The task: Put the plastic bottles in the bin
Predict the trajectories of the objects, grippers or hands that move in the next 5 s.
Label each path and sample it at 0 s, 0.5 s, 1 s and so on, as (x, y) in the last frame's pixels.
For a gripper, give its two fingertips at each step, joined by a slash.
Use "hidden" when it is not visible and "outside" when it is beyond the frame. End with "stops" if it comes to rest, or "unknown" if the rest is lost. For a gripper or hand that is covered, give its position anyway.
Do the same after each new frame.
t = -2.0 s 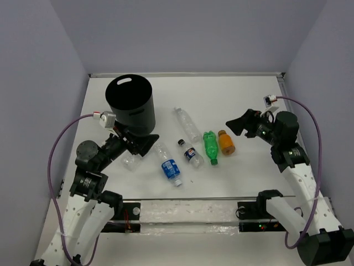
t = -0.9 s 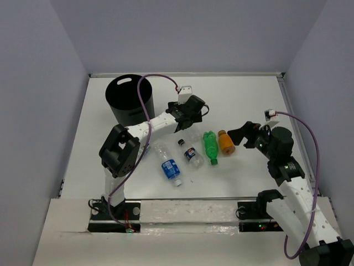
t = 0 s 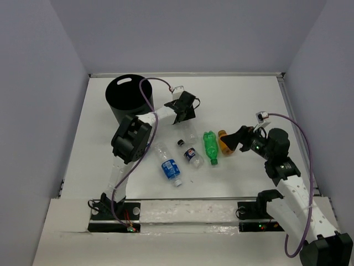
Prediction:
clear unlabeled bottle: (186, 125) (191, 118) (167, 55) hidden hidden (135, 106) stops
orange bottle: (226, 143) (226, 143) (226, 143) (226, 143) (226, 143) (226, 143) (226, 143) (226, 143) (227, 142) (221, 131) (179, 98)
robot's left gripper: (177, 118)/(190, 115) (185, 106)/(196, 102) (128, 29)/(143, 21) (101, 55)/(117, 48) (103, 71)/(123, 62) (107, 58)/(129, 49) (103, 114)/(123, 111) (98, 129)/(118, 125) (99, 131)/(118, 129) (99, 131)/(118, 129) (89, 134)/(108, 128)
robot's right gripper: (220, 137)/(231, 135) (219, 138)/(229, 136) (218, 139)/(228, 137) (218, 140)/(228, 138) (219, 140)/(230, 139) (210, 138)/(222, 137) (206, 133)/(219, 132) (215, 135)/(231, 133) (219, 143)/(235, 141) (224, 138)/(238, 137) (159, 90)/(174, 84)

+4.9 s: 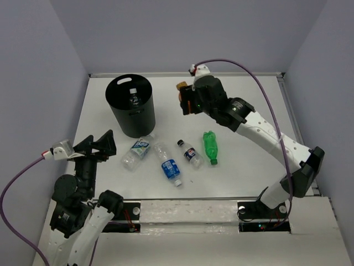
orange bottle: (187, 98) (150, 97) (134, 102) (133, 111) stops
green bottle: (211, 147) (211, 147) (211, 147) (211, 147) (212, 147) (197, 105) (158, 78) (137, 91) (136, 105) stops
robot's right gripper: (184, 102)/(199, 98) (127, 85)/(140, 79) (138, 97)/(155, 89) (203, 129)/(221, 127) (206, 141)/(220, 139) (203, 110)/(215, 107) (145, 57)/(157, 52) (120, 71)/(132, 65) (154, 83)/(168, 76) (181, 137)/(196, 130) (181, 151)/(193, 146)

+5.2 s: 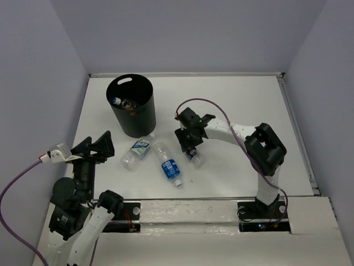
small Pepsi bottle with black cap: (192, 154) (181, 115) (144, 78) (134, 94) (134, 95) (134, 95) (134, 95) (134, 95) hidden hidden (136, 95)
clear bottle with blue label: (168, 164) (168, 164) (168, 164) (168, 164) (168, 164) (168, 164) (176, 158) (142, 90) (122, 81) (126, 95) (123, 101)
robot's right gripper: (183, 150)/(192, 146) (170, 110)/(179, 105) (129, 64)/(138, 59) (129, 78)/(142, 71) (153, 132)/(169, 123) (158, 153)/(172, 145) (164, 148)/(174, 143) (129, 76)/(142, 69) (110, 70)/(121, 62) (111, 91)/(123, 76) (118, 89)/(134, 77)

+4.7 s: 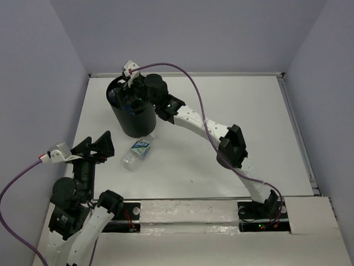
clear bottle with white-green label: (138, 152) (138, 152) (138, 152) (139, 154) (141, 156) (173, 161) (183, 167) (183, 167) (181, 162) (163, 113) (139, 70)
robot's right gripper: (109, 94)/(122, 78) (140, 85)/(160, 79) (150, 135)/(166, 138) (138, 136)/(154, 140) (139, 140)/(155, 141) (160, 143)/(177, 139) (169, 149)/(187, 144) (173, 160)/(191, 153) (175, 158)/(187, 152) (148, 107)/(161, 99) (125, 59)/(138, 50)

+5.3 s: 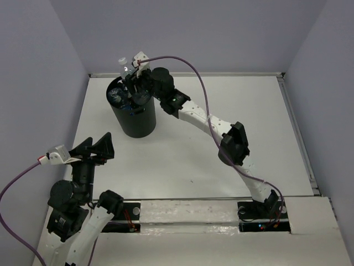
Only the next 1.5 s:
clear bottle with white-green label: (134, 83) (135, 93) stops
robot's left gripper: (92, 135)/(110, 130) (92, 135)/(110, 130) (92, 134)/(111, 129) (99, 130)/(117, 127)
robot's right gripper: (122, 79)/(132, 70) (120, 91)/(133, 77) (126, 71)/(143, 58) (198, 116)/(213, 103)

